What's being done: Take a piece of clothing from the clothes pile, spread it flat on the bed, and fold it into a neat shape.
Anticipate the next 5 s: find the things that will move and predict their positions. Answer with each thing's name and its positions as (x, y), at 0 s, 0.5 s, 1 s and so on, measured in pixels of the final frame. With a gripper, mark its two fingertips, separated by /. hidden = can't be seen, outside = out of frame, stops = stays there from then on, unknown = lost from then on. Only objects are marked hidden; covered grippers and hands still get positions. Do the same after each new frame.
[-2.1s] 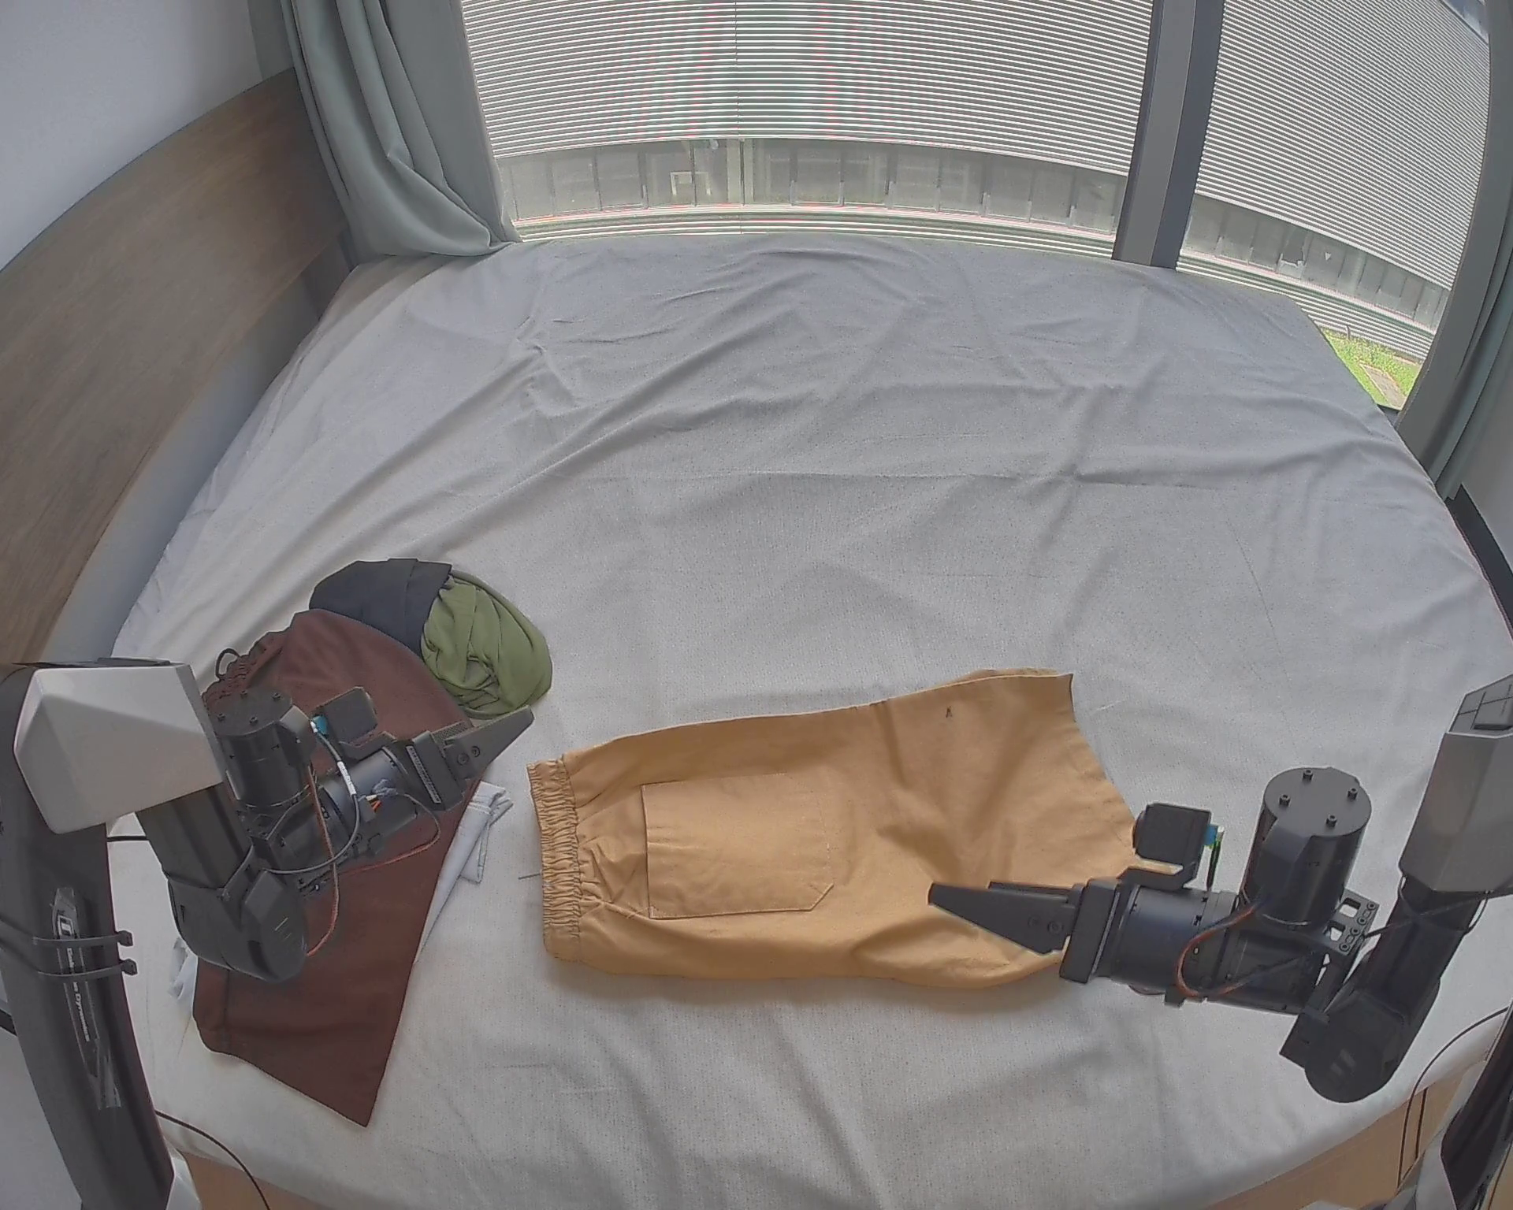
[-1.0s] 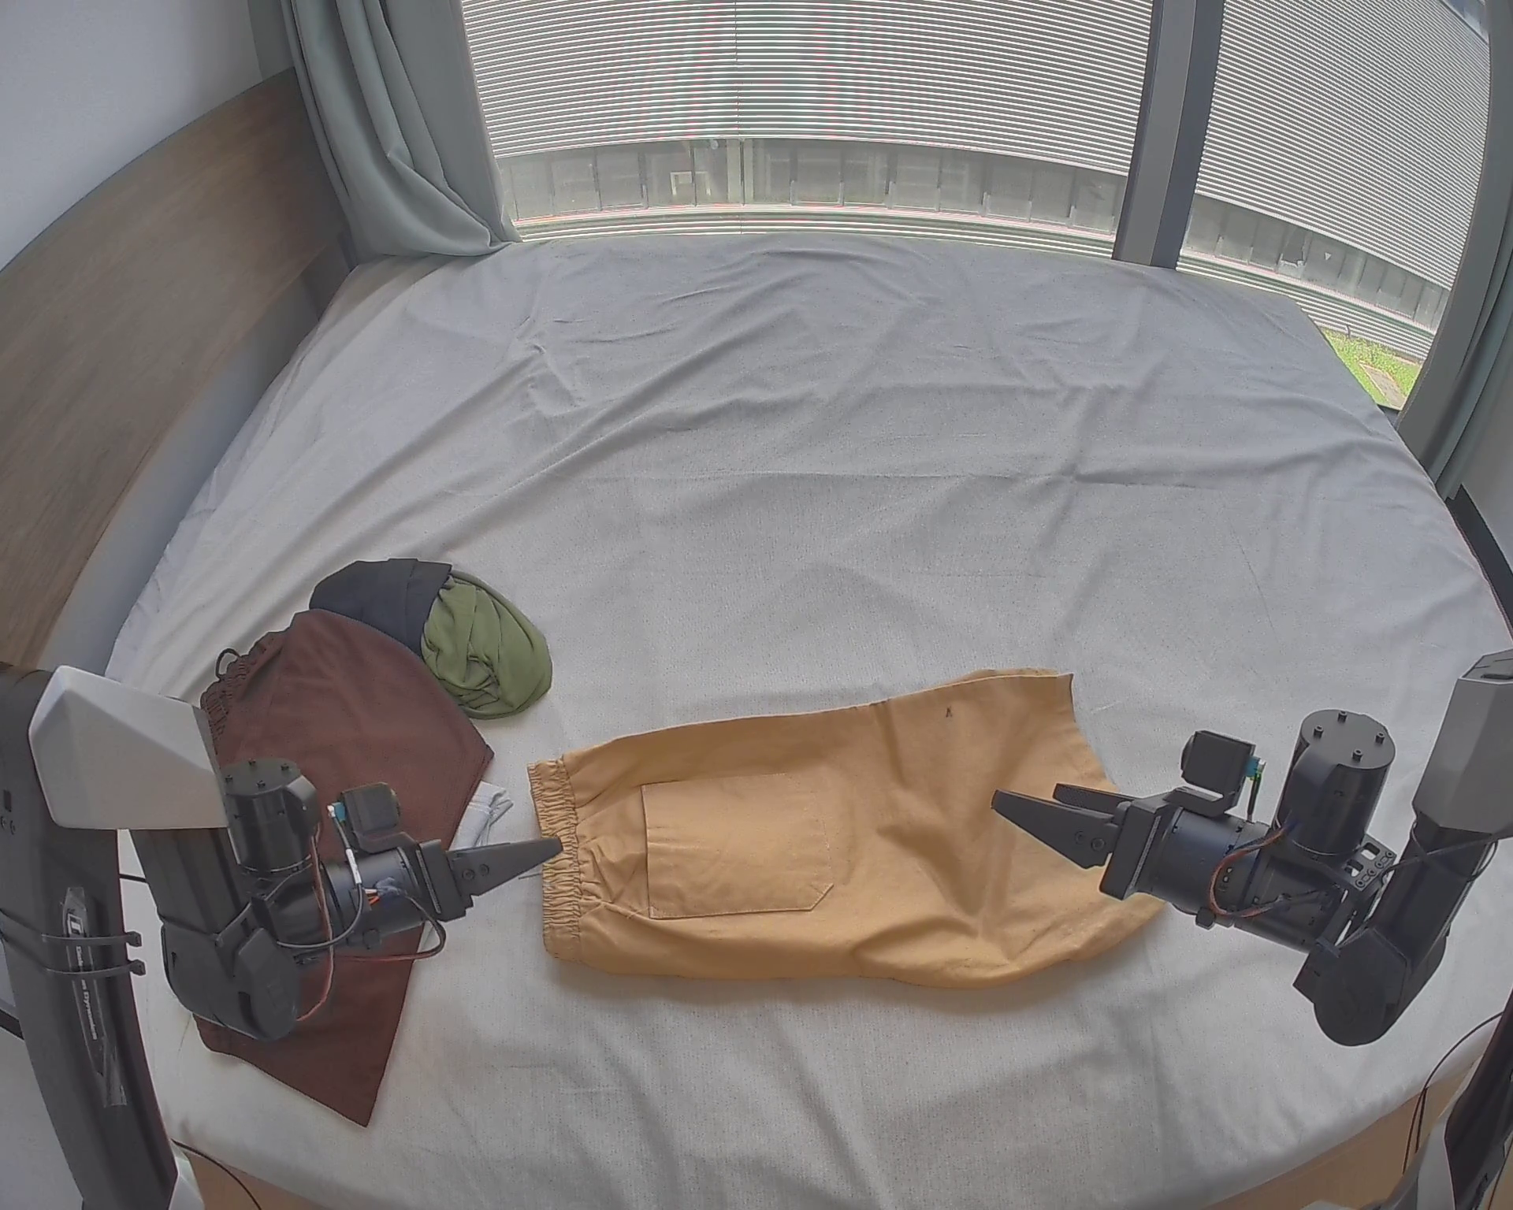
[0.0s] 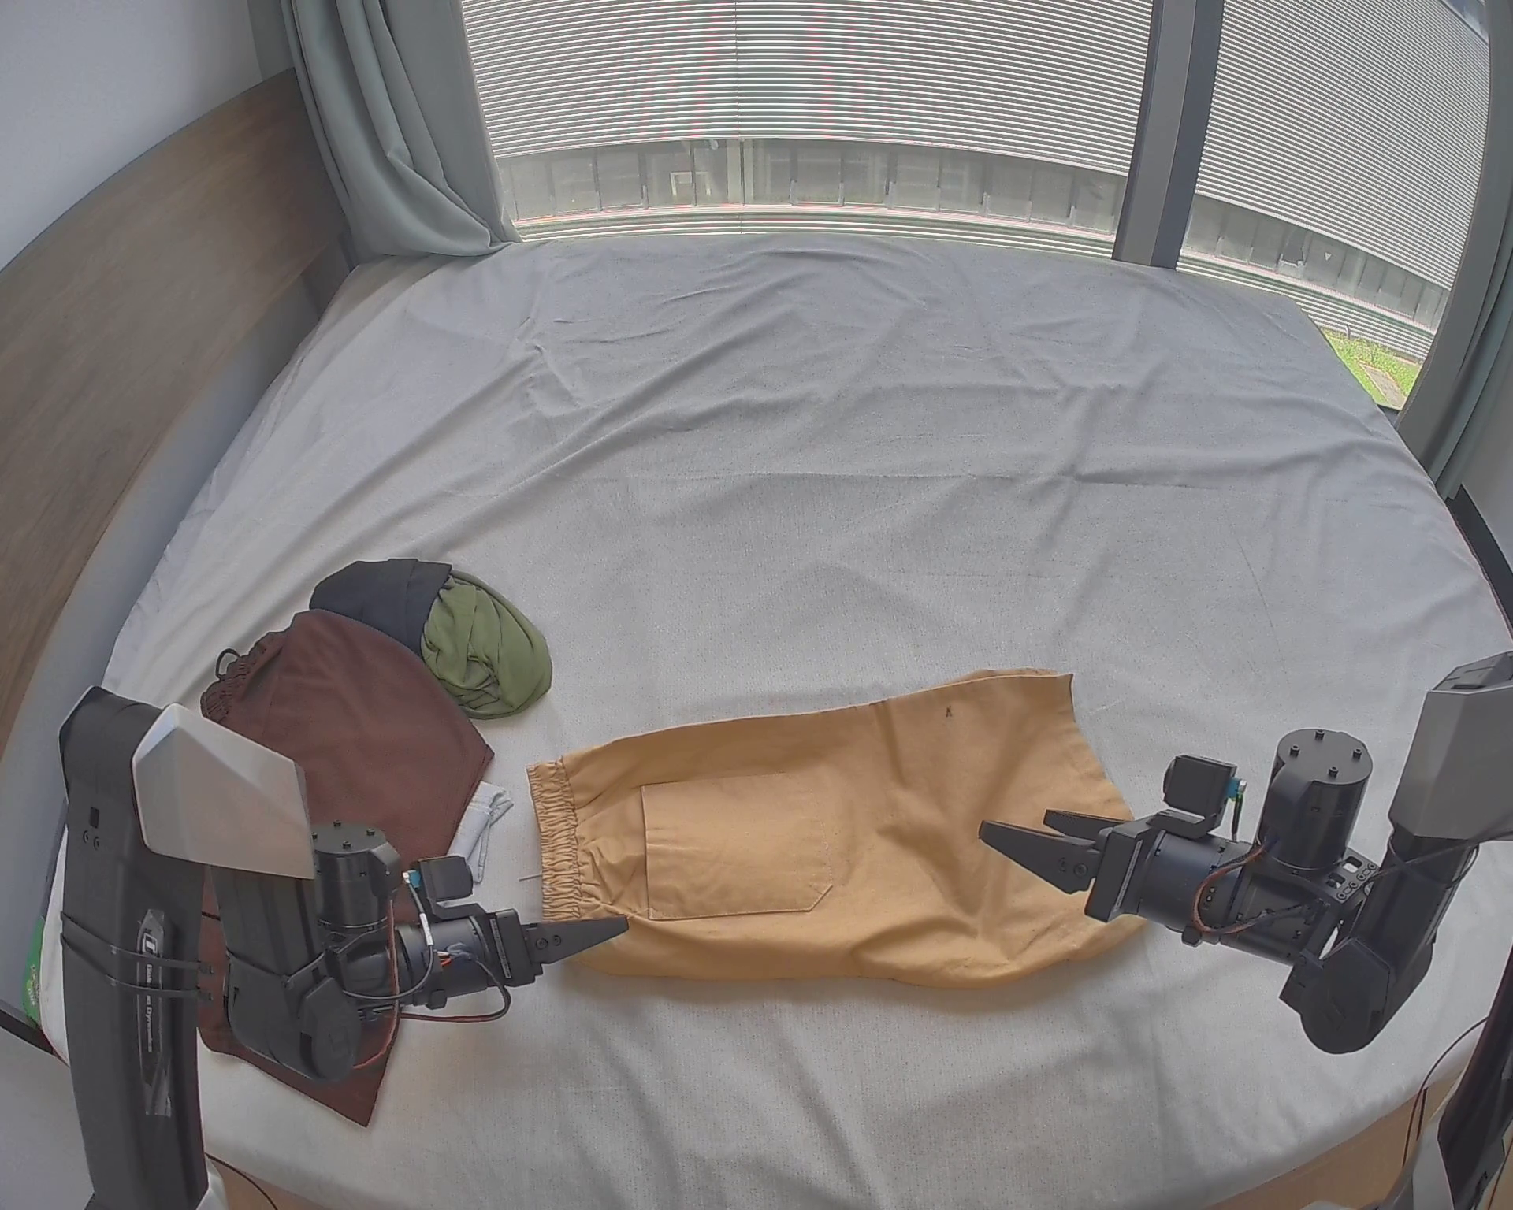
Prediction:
tan shorts: (851, 841) (851, 839) (851, 839) (850, 838) (833, 837) (798, 842) (777, 847) (752, 851) (719, 855) (717, 857) (738, 860)
robot's left gripper: (569, 932)/(624, 928) (599, 911)/(644, 873) (607, 887)/(662, 847) (627, 875)/(635, 869) (585, 860)/(595, 855) (537, 843)/(545, 839) (523, 845)/(532, 843) (492, 829)/(499, 827) (443, 815)/(448, 813) (437, 811)/(442, 809) (502, 807)/(509, 806)
robot's right gripper: (984, 824)/(1047, 812) (979, 835)/(1043, 821) (976, 840)/(1041, 825) (975, 845)/(1040, 831) stops

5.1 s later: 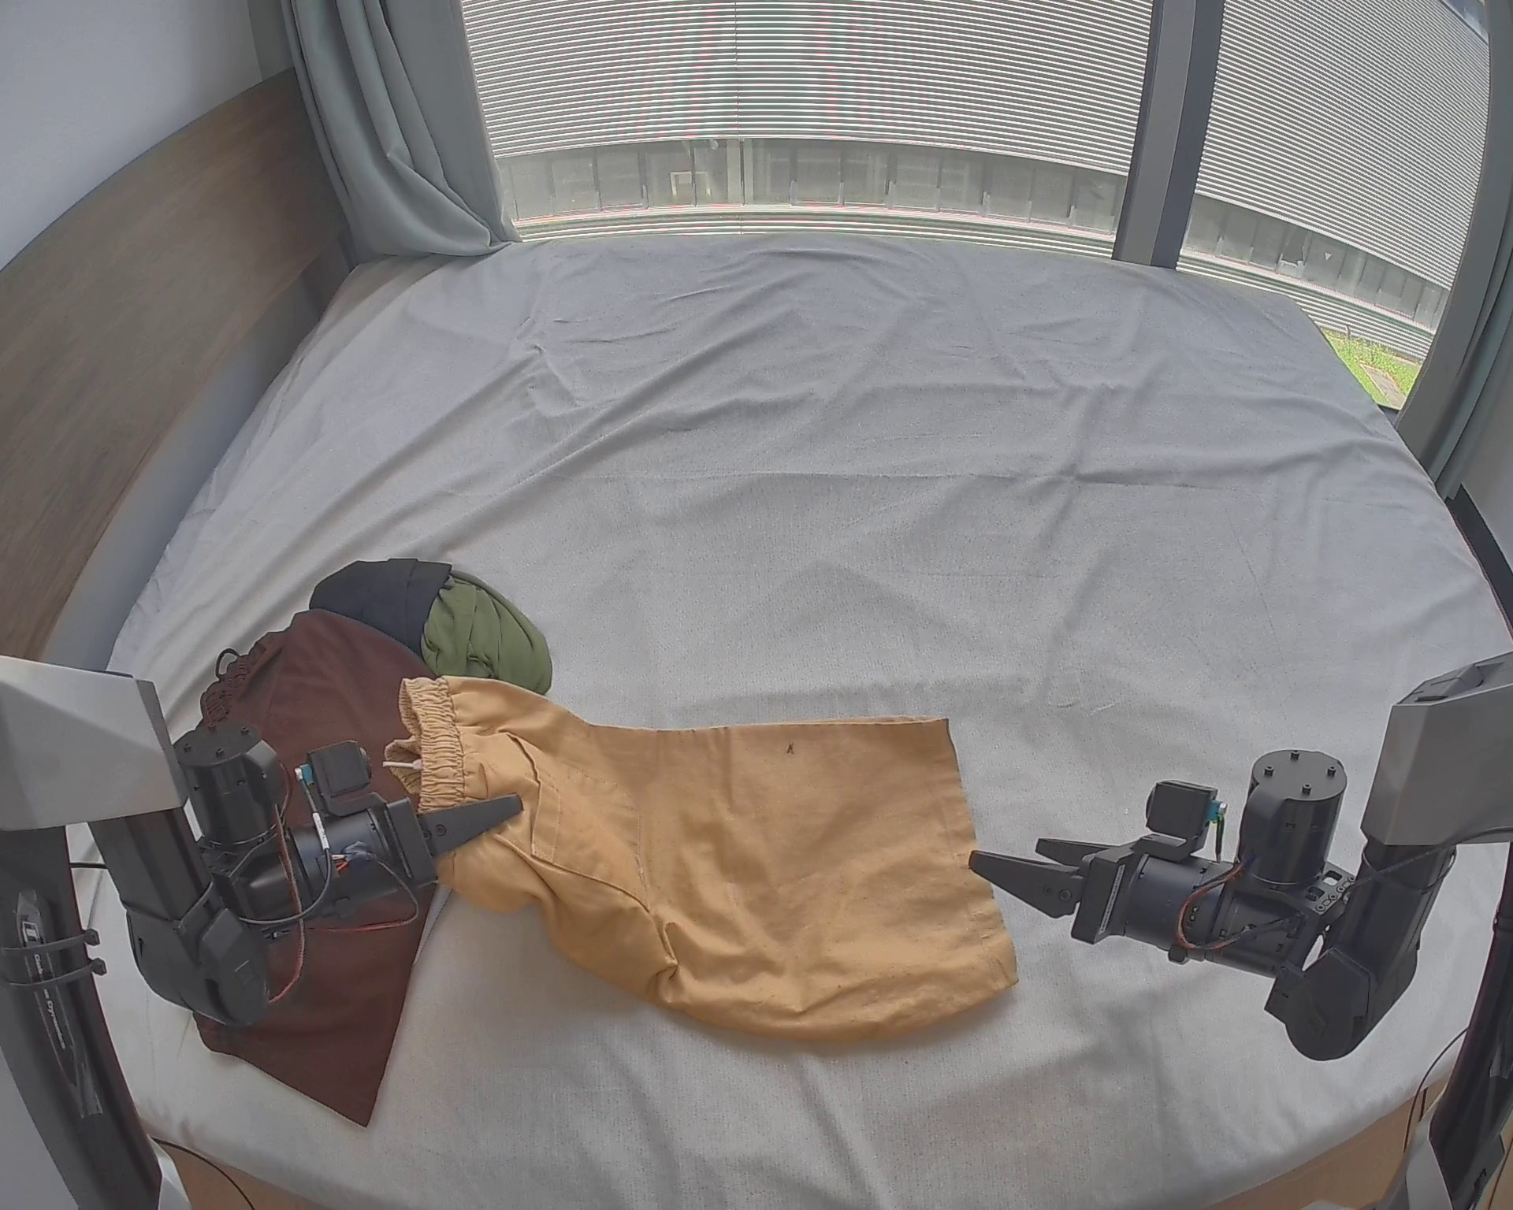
tan shorts: (742, 860) (760, 858) (787, 858) (810, 860) (832, 863) (837, 874) stops
robot's left gripper: (513, 807)/(520, 806) (576, 795)/(583, 795) (649, 803)/(657, 805) (730, 817)/(739, 820) (823, 830)/(832, 831) (860, 869)/(871, 870) (863, 891)/(873, 892) (831, 871)/(895, 877) (756, 828)/(821, 839) (618, 768)/(680, 776) (493, 757)/(540, 773)
robot's right gripper: (974, 854)/(1040, 841) (972, 852)/(1037, 838) (971, 851)/(1037, 837) (974, 840)/(1039, 828) (989, 796)/(1053, 789) (1000, 763)/(1063, 761) (999, 763)/(1062, 760) (998, 768)/(1060, 765) (970, 810)/(1036, 804) (949, 833)/(1017, 823) (938, 835)/(1006, 821)

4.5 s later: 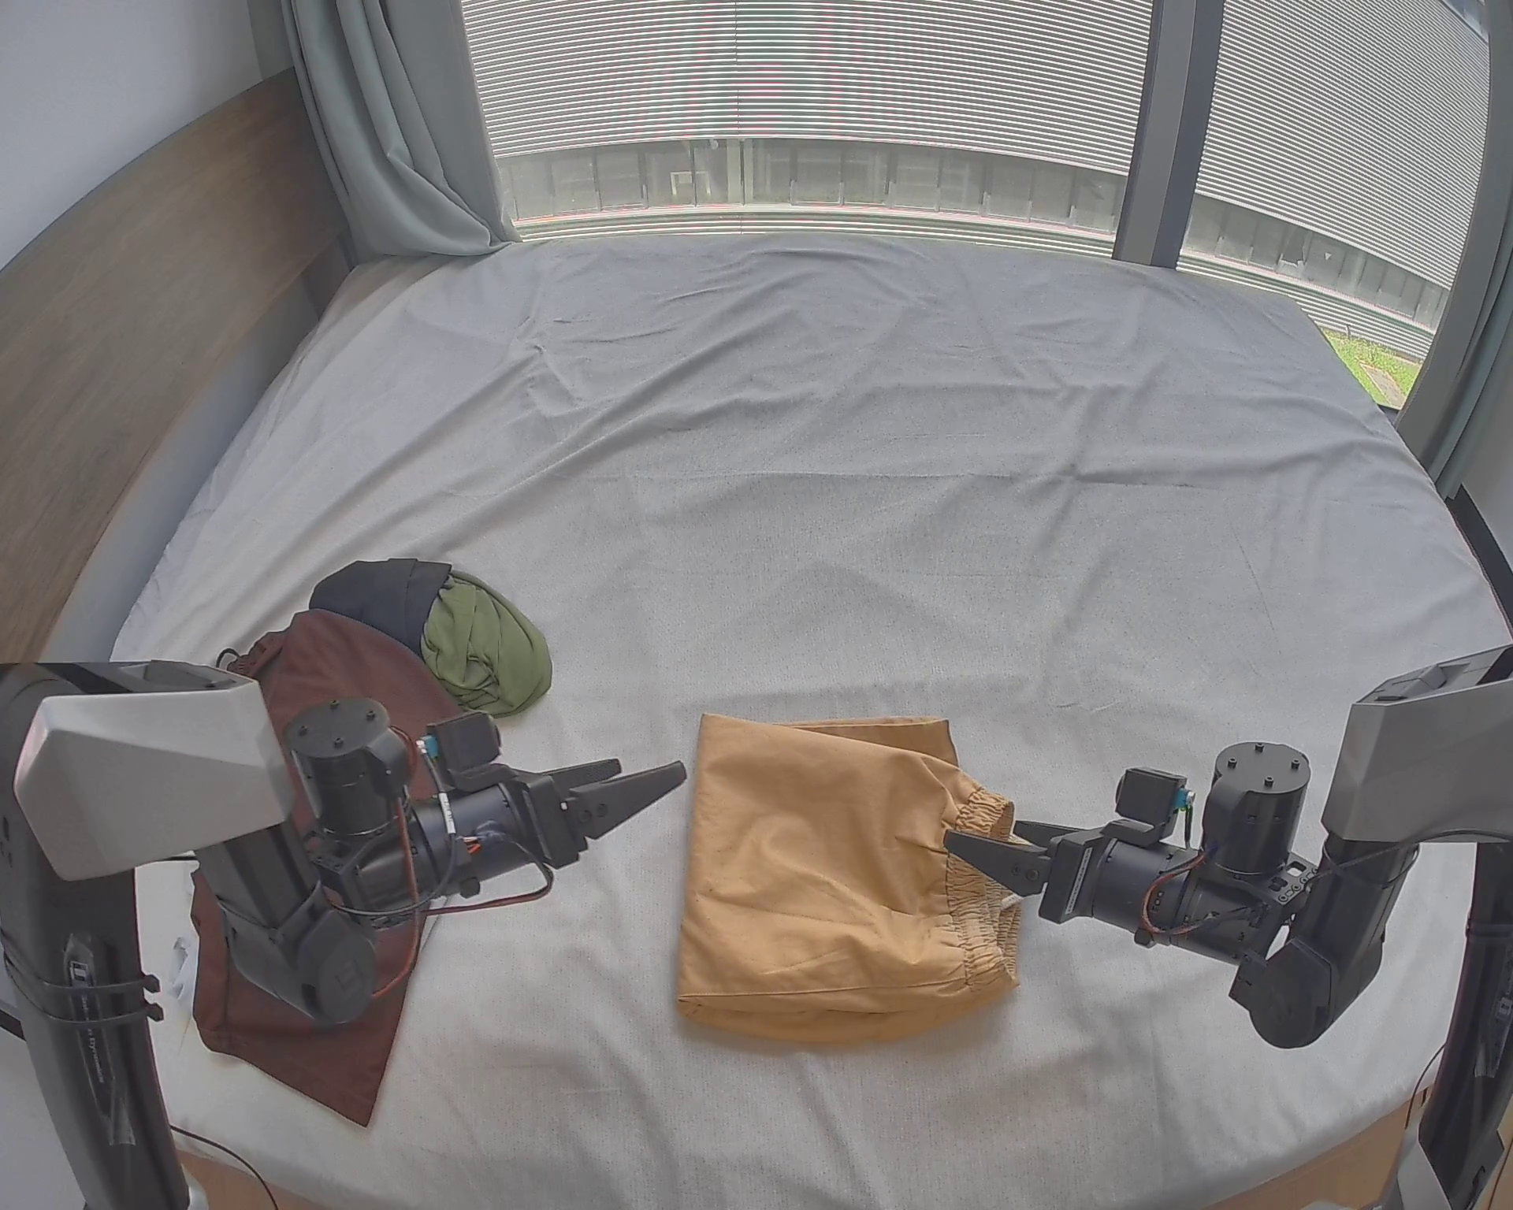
robot's left gripper: (618, 768)/(680, 776) (493, 757)/(540, 773) (467, 789)/(512, 835) (452, 792)/(498, 837) stops
robot's right gripper: (949, 833)/(1017, 823) (938, 835)/(1006, 821) (918, 854)/(988, 833) (906, 924)/(975, 909) (903, 980)/(973, 966) (939, 972)/(1010, 954) (954, 989)/(1025, 971) (923, 963)/(988, 970) (882, 953)/(947, 965) (910, 960)/(921, 962) (898, 940)/(910, 942)

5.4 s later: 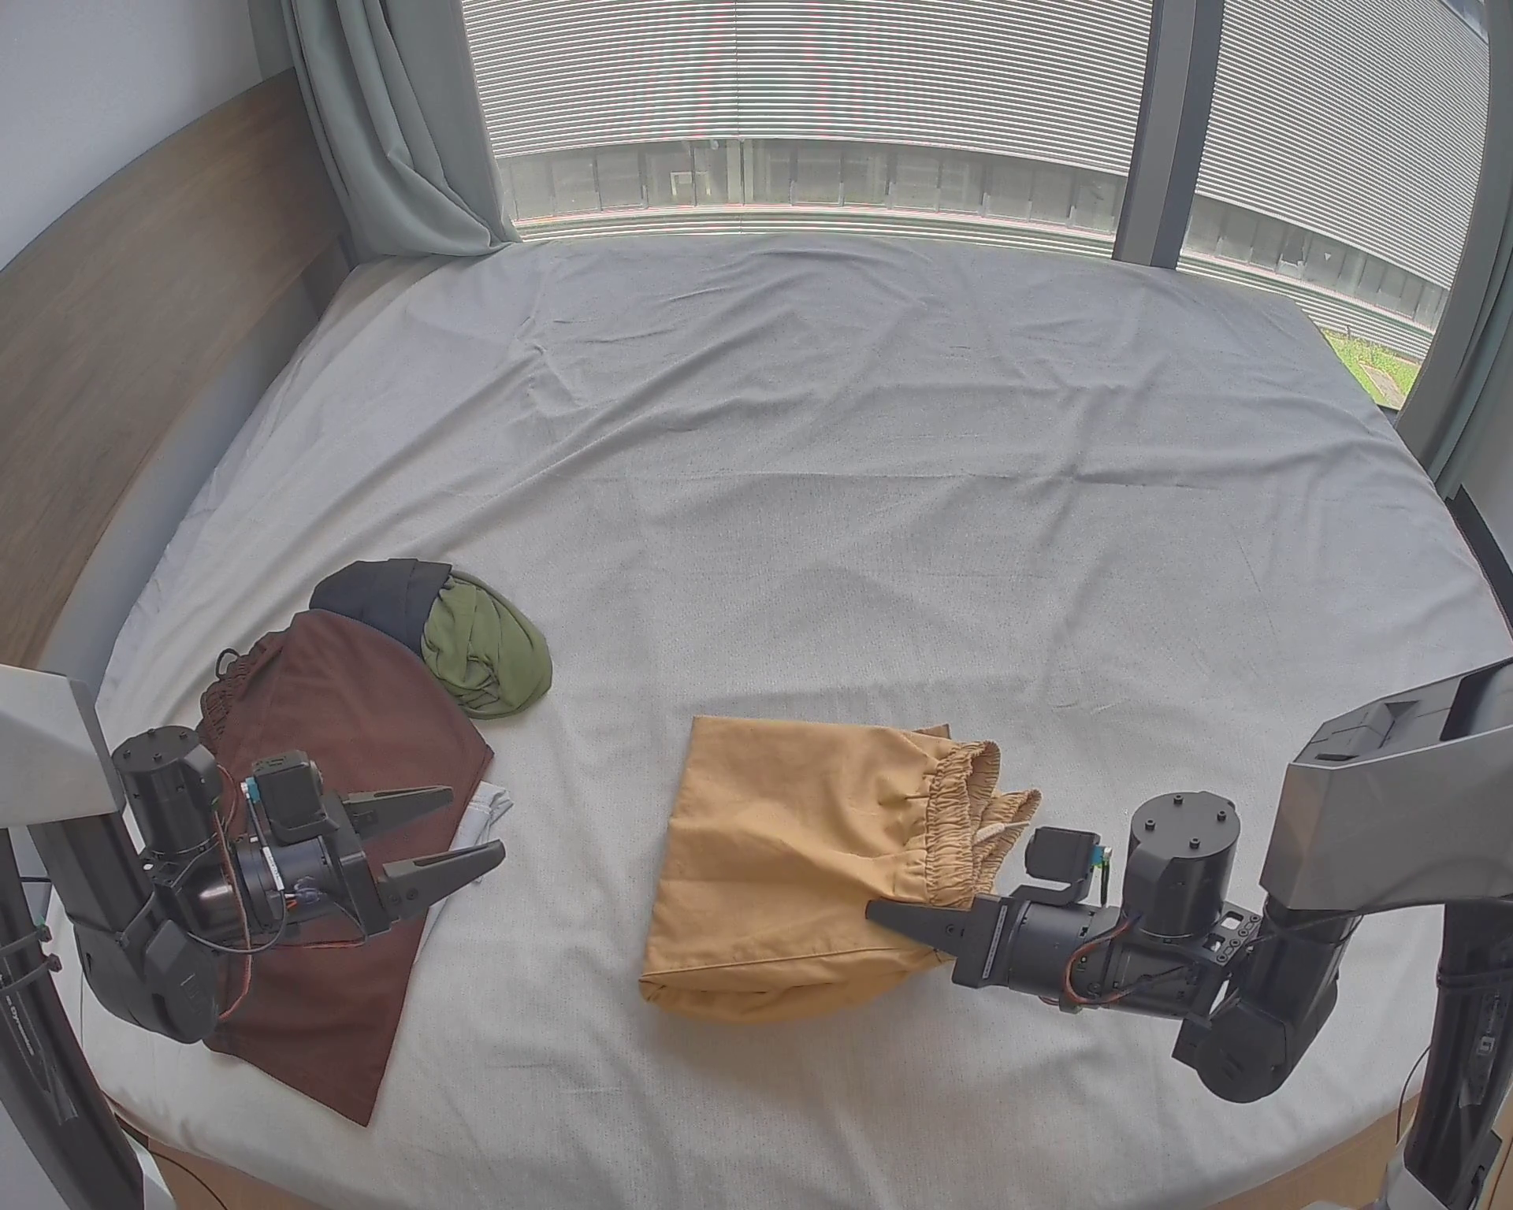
tan shorts: (818, 865) (808, 827) (799, 756) (789, 675) (780, 595) (787, 554) (799, 522) (795, 635) (799, 665) (802, 675) (804, 681)
robot's right gripper: (870, 904)/(882, 904) (872, 815)/(879, 817) (888, 681)/(891, 684) (854, 552)/(856, 557) (839, 522)/(842, 527) (835, 494)/(838, 499) (851, 478)/(853, 484) (857, 646)/(860, 652) (859, 698)/(862, 704) (851, 699)/(868, 722) (858, 786)/(888, 811)

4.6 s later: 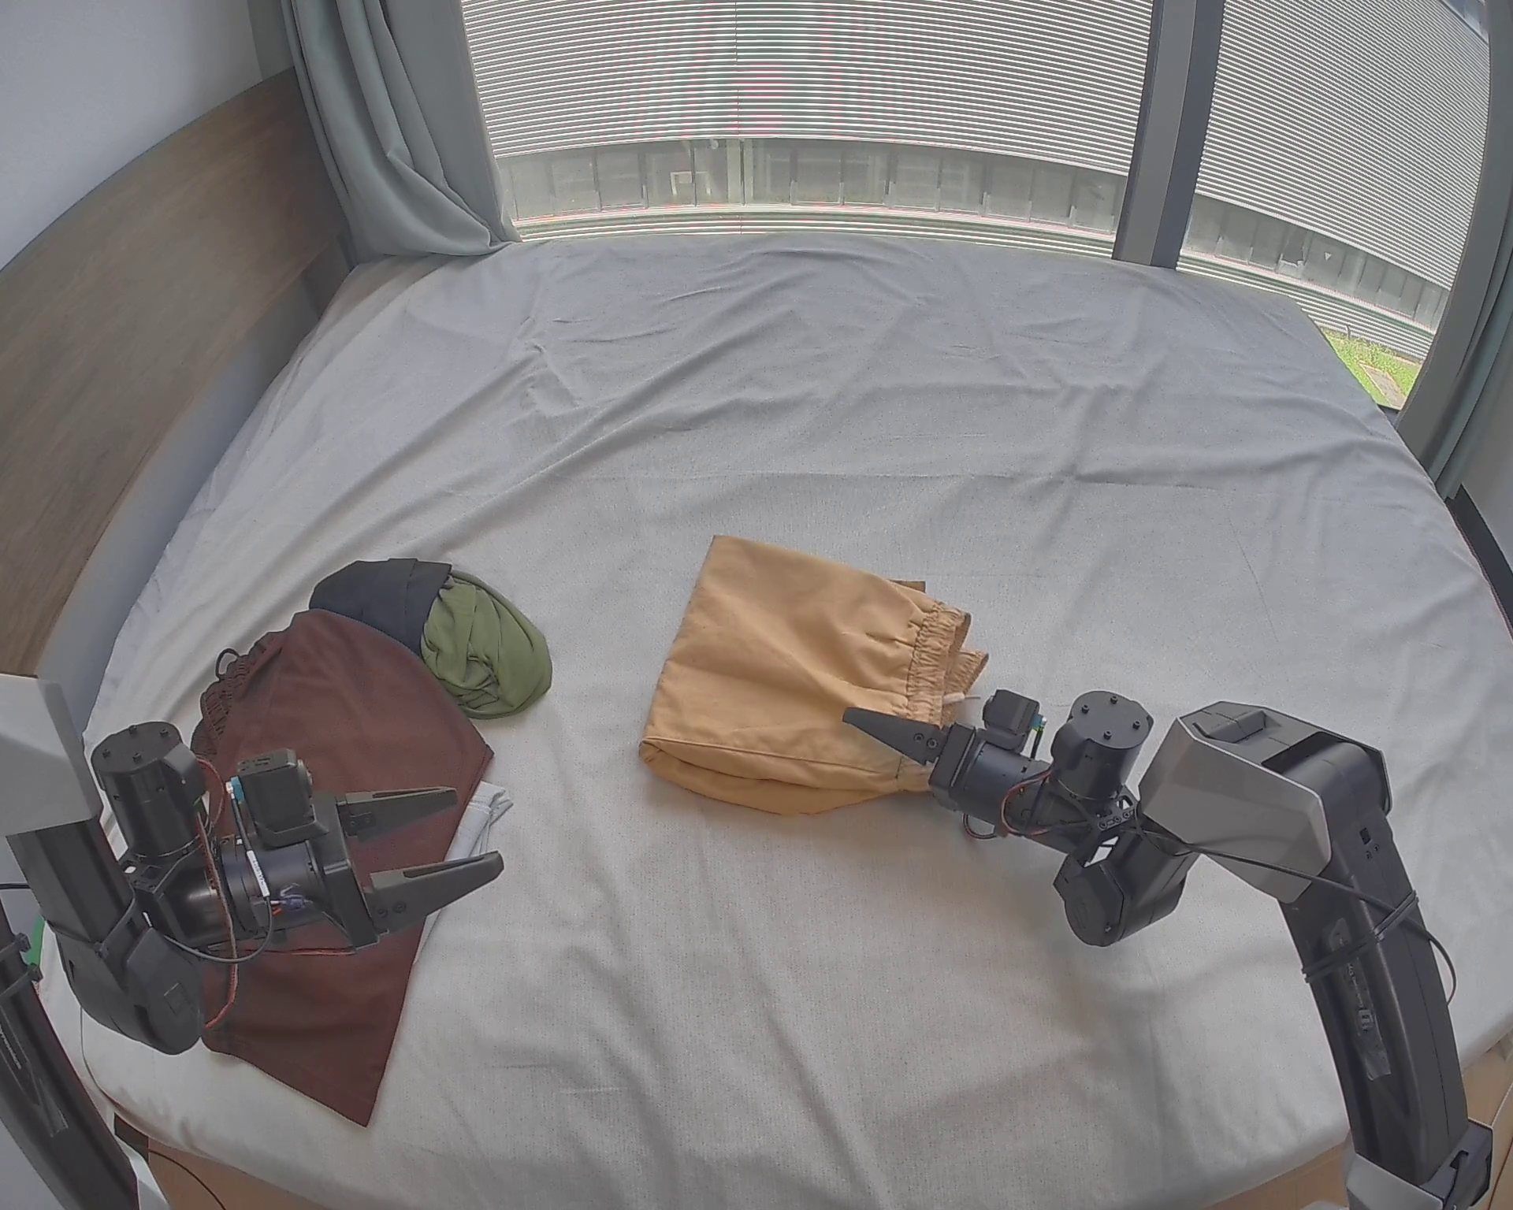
robot's left gripper: (454, 798)/(496, 863) (454, 797)/(496, 862) (456, 797)/(498, 864) (455, 798)/(497, 864) (457, 801)/(499, 868) (465, 806)/(506, 878) (512, 844)/(542, 950) (531, 945)/(523, 1187) (359, 996)/outside (174, 1042)/outside (124, 1024)/(240, 1164)
robot's right gripper: (850, 711)/(871, 739) (859, 802)/(891, 828) (862, 723)/(885, 757) (854, 603)/(868, 641) (868, 677)/(888, 705) (870, 631)/(893, 667) (936, 681)/(979, 684) (1136, 796)/(1190, 717) (1375, 866)/(1412, 765) (1383, 1044)/(1452, 957) (1430, 1008)/(1508, 950)

